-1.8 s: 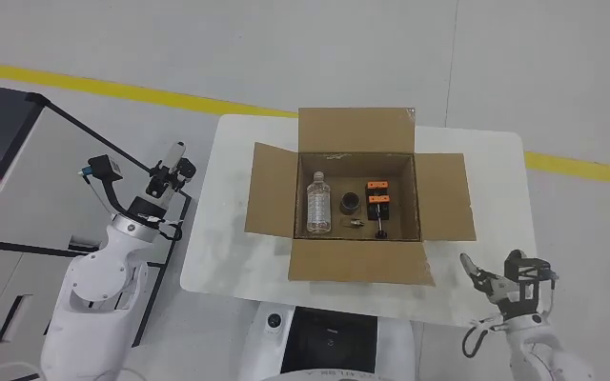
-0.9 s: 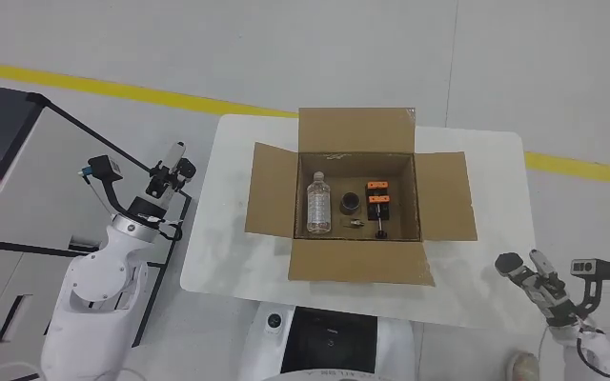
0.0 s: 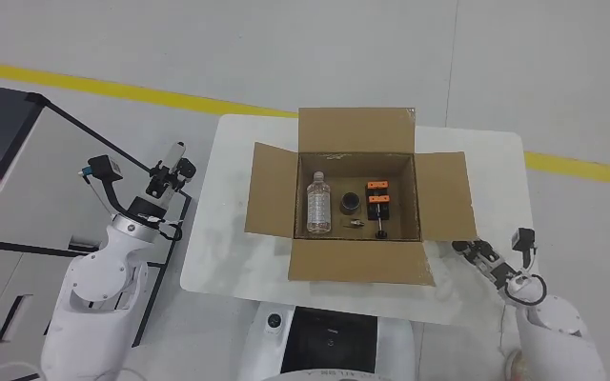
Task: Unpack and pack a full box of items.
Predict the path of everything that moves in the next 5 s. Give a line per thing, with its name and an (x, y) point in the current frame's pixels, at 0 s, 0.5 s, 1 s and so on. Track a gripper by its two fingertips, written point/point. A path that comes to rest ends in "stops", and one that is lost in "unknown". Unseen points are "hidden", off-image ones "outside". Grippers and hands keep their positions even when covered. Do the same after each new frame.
round metal flange: hidden hidden hidden hidden hidden hidden hidden (505, 208) (466, 192) (390, 209) (371, 216)
robot's right gripper: (460, 227)/(456, 237) (450, 227)/(448, 238) (445, 225)/(444, 237) (444, 224)/(442, 236) (443, 225)/(442, 233) (448, 225)/(448, 225) (461, 221)/(461, 222) (518, 209)/(517, 210) (491, 189)/(489, 190) (387, 209)/(388, 209) (369, 217)/(370, 217)

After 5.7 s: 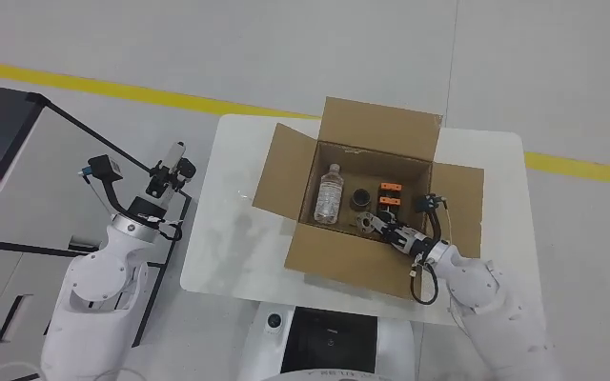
robot's left gripper: (186, 160)/(179, 142) (186, 160)/(179, 142) (185, 160)/(178, 142) (185, 164)/(189, 148) (185, 164)/(188, 148) (185, 164)/(188, 148) (185, 164)/(188, 148) (185, 164)/(188, 148) (194, 162)/(201, 147) (232, 177)/(255, 169) (266, 182)/(279, 170)
robot's right gripper: (370, 219)/(371, 218) (372, 213)/(379, 212) (518, 168)/(502, 173) (520, 197)/(506, 206) (480, 199)/(468, 208) (437, 196)/(426, 204) (380, 202)/(384, 203) (372, 205)/(379, 207) (450, 167)/(444, 171) (520, 181)/(506, 189) (525, 185)/(510, 195)

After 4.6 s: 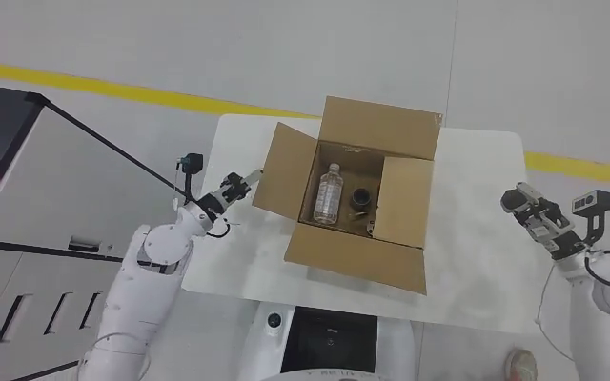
robot's left gripper: (241, 179)/(263, 171) (275, 179)/(285, 165) (312, 190)/(318, 170) (318, 191)/(324, 172) (343, 201)/(367, 195) (337, 203)/(368, 201) (316, 175)/(332, 159) (247, 225)/(251, 205) (229, 237)/(240, 222) (262, 273)/(277, 263) (283, 273)/(297, 266)
robot's right gripper: (521, 182)/(507, 191) (523, 186)/(509, 196) (532, 188)/(517, 198) (539, 188)/(515, 203) (554, 187)/(511, 213) (554, 187)/(511, 213) (546, 185)/(504, 211) (521, 155)/(469, 177) (521, 142)/(470, 164) (495, 115)/(459, 141) (474, 111)/(440, 138)

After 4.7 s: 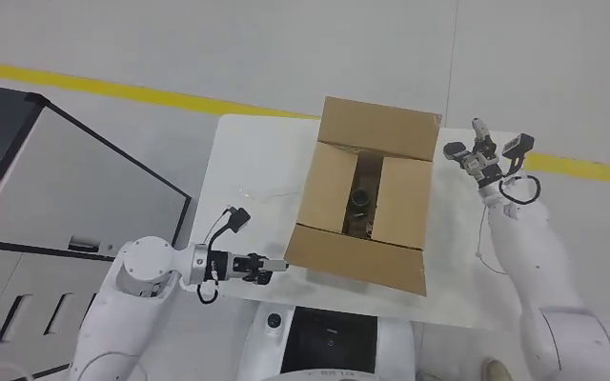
robot's left gripper: (270, 271)/(287, 264) (286, 268)/(301, 263) (299, 246)/(312, 237) (301, 210)/(312, 197) (303, 202)/(318, 190) (304, 202)/(322, 189) (278, 193)/(294, 173) (265, 211)/(280, 191) (275, 223)/(291, 205) (289, 220)/(303, 203) (298, 221)/(311, 203)
robot's right gripper: (479, 117)/(448, 144) (466, 113)/(431, 140) (472, 120)/(428, 142) (454, 141)/(415, 163) (452, 142)/(412, 166) (450, 147)/(408, 173) (422, 157)/(387, 185) (424, 156)/(390, 185) (425, 158)/(392, 187) (430, 157)/(396, 186) (437, 157)/(401, 185)

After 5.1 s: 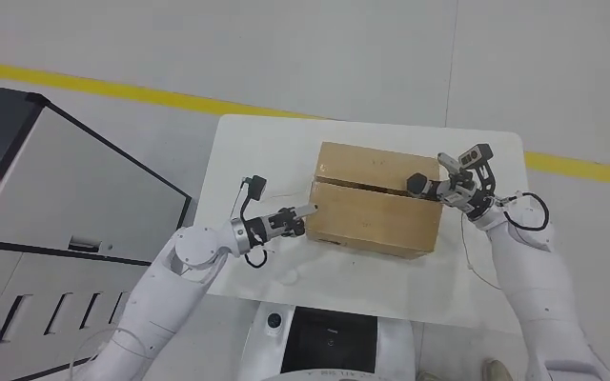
robot's left gripper: (303, 222)/(316, 205) (315, 235)/(331, 224) (273, 212)/(285, 191) (257, 211)/(267, 185) (253, 216)/(265, 189) (269, 219)/(271, 186) (280, 226)/(270, 186) (288, 227)/(270, 189) (293, 221)/(278, 188) (294, 214)/(281, 183) (292, 207)/(282, 181)
robot's right gripper: (444, 153)/(407, 181) (491, 140)/(439, 168) (418, 164)/(396, 190) (403, 165)/(392, 194) stops

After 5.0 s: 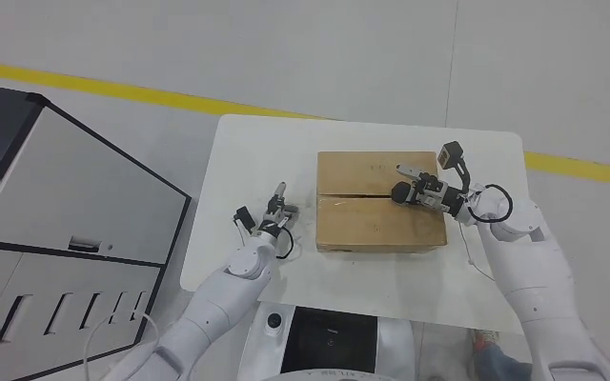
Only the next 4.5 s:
clear tape strip: (287, 204) (281, 192) (275, 179) (274, 176) (273, 172) (265, 181) (281, 184) (295, 182) (327, 186) (352, 192)
robot's left gripper: (292, 207)/(282, 181) (281, 181)/(280, 181) (280, 169)/(279, 169) (304, 180)/(277, 158) (287, 176)/(256, 155) (271, 176)/(238, 155) (287, 179)/(254, 156) (300, 177)/(267, 153) (333, 181)/(305, 156) (357, 188)/(334, 163)

